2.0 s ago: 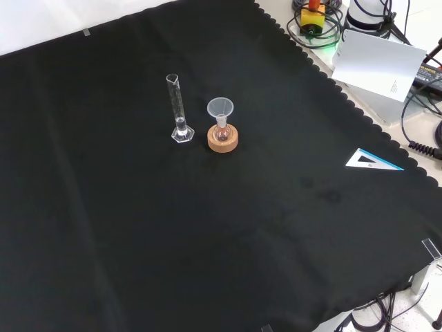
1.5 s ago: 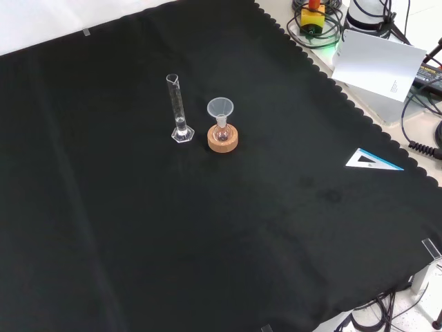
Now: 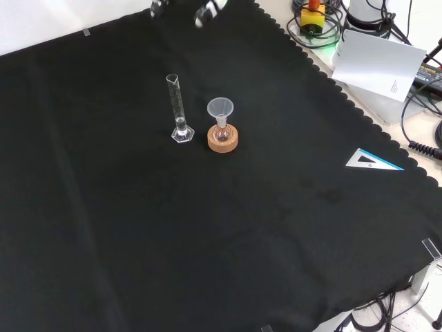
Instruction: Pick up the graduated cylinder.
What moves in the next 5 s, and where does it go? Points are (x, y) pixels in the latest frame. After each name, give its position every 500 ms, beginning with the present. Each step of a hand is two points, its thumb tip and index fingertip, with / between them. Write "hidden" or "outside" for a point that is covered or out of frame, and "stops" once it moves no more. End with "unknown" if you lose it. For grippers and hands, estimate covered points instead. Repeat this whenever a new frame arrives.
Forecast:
white and black robot hand: (199, 26)/(153, 15) (191, 27)/(144, 13) (184, 28)/(135, 10) (188, 53)/(139, 40) (195, 80)/(148, 73) (195, 92)/(150, 86) (193, 99)/(149, 94) (191, 101)/(150, 99) (192, 102)/(153, 103) (193, 105)/(155, 107) (193, 106)/(156, 110)

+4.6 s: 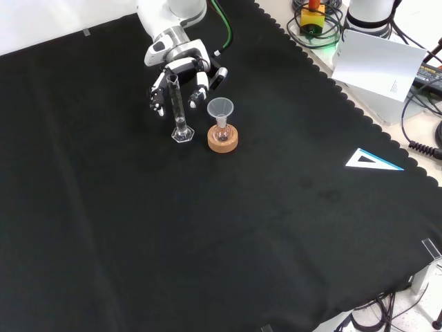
clear graduated cylinder: (178, 109) (178, 109) (178, 109) (178, 109) (178, 109) (177, 110) (176, 110) (172, 103) (171, 86) (177, 68) (195, 57)
white and black robot hand: (193, 106)/(155, 109) (193, 107)/(156, 110) (193, 109)/(157, 112) (191, 109)/(156, 113) (191, 110)/(157, 114) (188, 111)/(161, 115) (186, 112)/(162, 114) (182, 106)/(159, 106) (181, 90)/(158, 90) (188, 72)/(165, 74) (206, 62)/(184, 64)

